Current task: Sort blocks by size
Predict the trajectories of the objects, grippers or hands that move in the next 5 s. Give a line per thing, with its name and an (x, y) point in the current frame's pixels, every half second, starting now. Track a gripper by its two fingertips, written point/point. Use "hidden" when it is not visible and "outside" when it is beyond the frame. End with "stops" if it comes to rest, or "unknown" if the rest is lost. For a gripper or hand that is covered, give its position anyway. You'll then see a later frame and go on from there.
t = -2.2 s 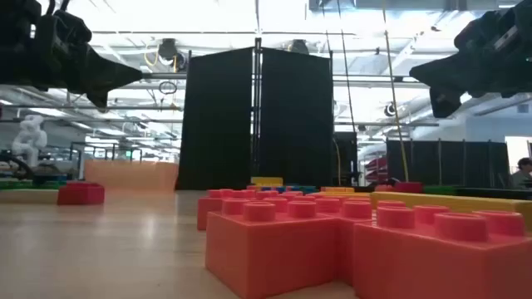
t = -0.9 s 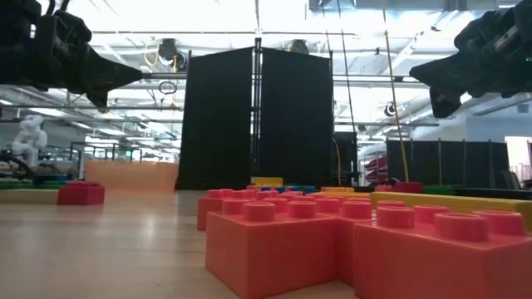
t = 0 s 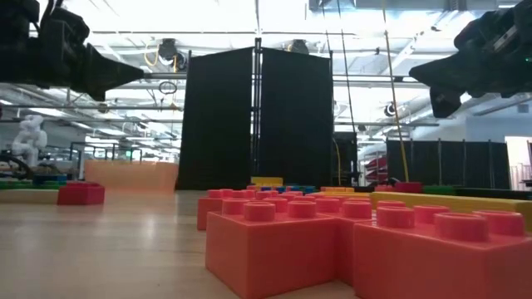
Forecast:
robot's left gripper: (143, 76)/(143, 76) (144, 67)/(144, 67) (145, 71)/(144, 70) (148, 72)/(149, 69) (161, 71)/(164, 68) (175, 82)/(177, 79) (188, 101)/(190, 100) (195, 122)/(198, 122) (194, 125)/(196, 125) (196, 123)/(197, 123) (192, 128)/(193, 127)
robot's right gripper: (408, 75)/(408, 76) (409, 78)/(408, 79) (400, 75)/(400, 76) (382, 70)/(382, 70) (363, 68)/(363, 69) (368, 109)/(368, 109) (373, 112)/(374, 112) (383, 129)/(385, 129) (383, 147)/(387, 145) (344, 134)/(348, 134) (340, 138)/(344, 139)

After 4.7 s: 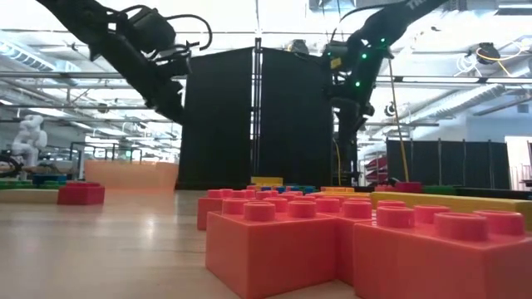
robot's left gripper: (189, 128)/(191, 128) (191, 129)/(191, 128) (182, 135)/(182, 134) (169, 144)/(173, 142) (169, 144)/(172, 142) (168, 144)/(171, 143) (161, 151)/(164, 152) (160, 153)/(162, 155) (158, 154)/(160, 155) (160, 152)/(162, 154) (162, 151)/(164, 153)
robot's right gripper: (339, 144)/(344, 144) (344, 126)/(349, 128) (349, 128)/(352, 130) (348, 133)/(351, 134) (303, 124)/(307, 124) (274, 136)/(276, 135) (338, 152)/(341, 151) (378, 152)/(386, 151) (393, 150)/(390, 151) (413, 167)/(406, 167) (408, 168)/(406, 168)

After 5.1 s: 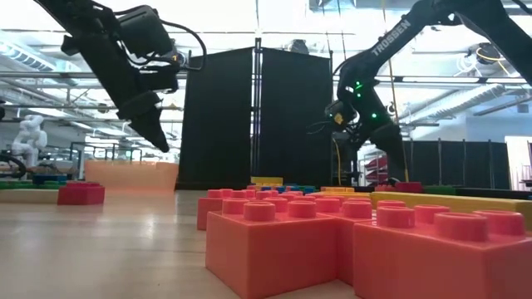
small orange toy brick: (385, 191) (385, 191) (385, 191) (385, 191) (385, 191) (385, 191) (385, 191) (385, 191) (385, 191) (385, 191) (378, 180)
robot's left gripper: (164, 149)/(167, 151) (169, 146)/(172, 148) (165, 149)/(168, 150) (167, 148)/(170, 149) (170, 146)/(174, 147) stops
robot's right gripper: (406, 169)/(406, 168) (410, 169)/(414, 166) (416, 163)/(407, 164) (395, 171)/(390, 171) (390, 175)/(393, 175) (383, 178)/(395, 176) (382, 189)/(400, 187) (378, 190)/(395, 188) (381, 192)/(392, 191) (382, 192)/(391, 191) (374, 175)/(382, 174)

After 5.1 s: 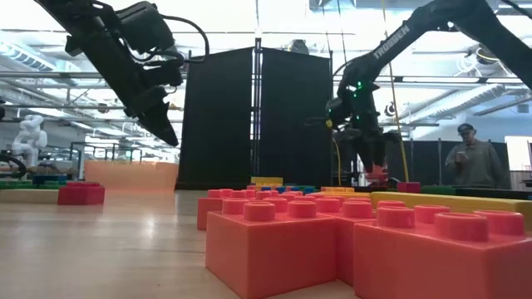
small orange toy brick: (377, 177) (352, 155) (329, 146) (297, 138) (242, 119) (211, 90) (210, 77) (211, 74) (213, 74) (214, 67) (214, 61)
robot's left gripper: (172, 144)/(176, 146) (170, 146)/(174, 147) (168, 113)/(172, 110) (156, 103)/(159, 100) (163, 95)/(166, 94) (179, 93)/(179, 93) (198, 87)/(198, 91) (205, 72)/(203, 77) (210, 70)/(205, 75) (218, 62)/(213, 71) (222, 62)/(218, 70)
robot's right gripper: (372, 171)/(379, 170) (348, 153)/(355, 154) (326, 146)/(331, 149) (294, 137)/(298, 142) (238, 116)/(242, 125) (209, 84)/(210, 98) (206, 60)/(207, 77) (211, 70)/(212, 85) (211, 65)/(211, 81) (212, 55)/(211, 72) (212, 51)/(211, 69)

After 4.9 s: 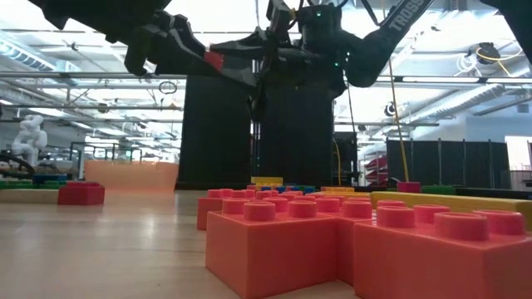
small orange toy brick: (214, 61) (214, 62) (214, 63) (204, 68) (194, 73) (180, 89) (160, 124) (146, 150) (144, 155) (146, 182) (147, 186)
robot's left gripper: (221, 64)/(217, 73) (222, 62)/(218, 69) (221, 64)/(218, 68) (218, 63)/(218, 68) (203, 63)/(204, 66) (180, 93)/(184, 95) (155, 126)/(161, 128) (141, 157)/(148, 159) (141, 157)/(149, 159) (140, 157)/(151, 159) (146, 153)/(156, 156)
robot's right gripper: (213, 50)/(211, 68) (212, 51)/(211, 69) (213, 54)/(211, 72) (212, 53)/(211, 79) (222, 86)/(224, 108) (226, 52)/(226, 76) (238, 21)/(237, 46) (239, 21)/(237, 46) (239, 27)/(238, 52) (239, 31)/(239, 56) (249, 54)/(251, 75)

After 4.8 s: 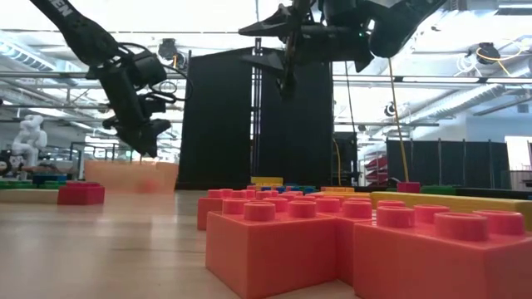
robot's left gripper: (144, 154)/(154, 157) (150, 151)/(160, 154) (194, 131)/(201, 132) (221, 114)/(223, 112) (229, 106)/(228, 105) (228, 102)/(226, 101) (227, 96)/(224, 94) (236, 138)/(229, 137) (235, 158)/(226, 158) (235, 158)/(226, 158) (239, 154)/(230, 153)
robot's right gripper: (240, 33)/(239, 57) (283, 90)/(289, 106) (317, 129)/(326, 139) (336, 141)/(346, 151) (342, 139)/(344, 147) (338, 132)/(338, 137) (351, 161)/(349, 163) (336, 172)/(330, 169) (359, 182)/(344, 175) (348, 190)/(333, 183) (346, 208)/(333, 200)

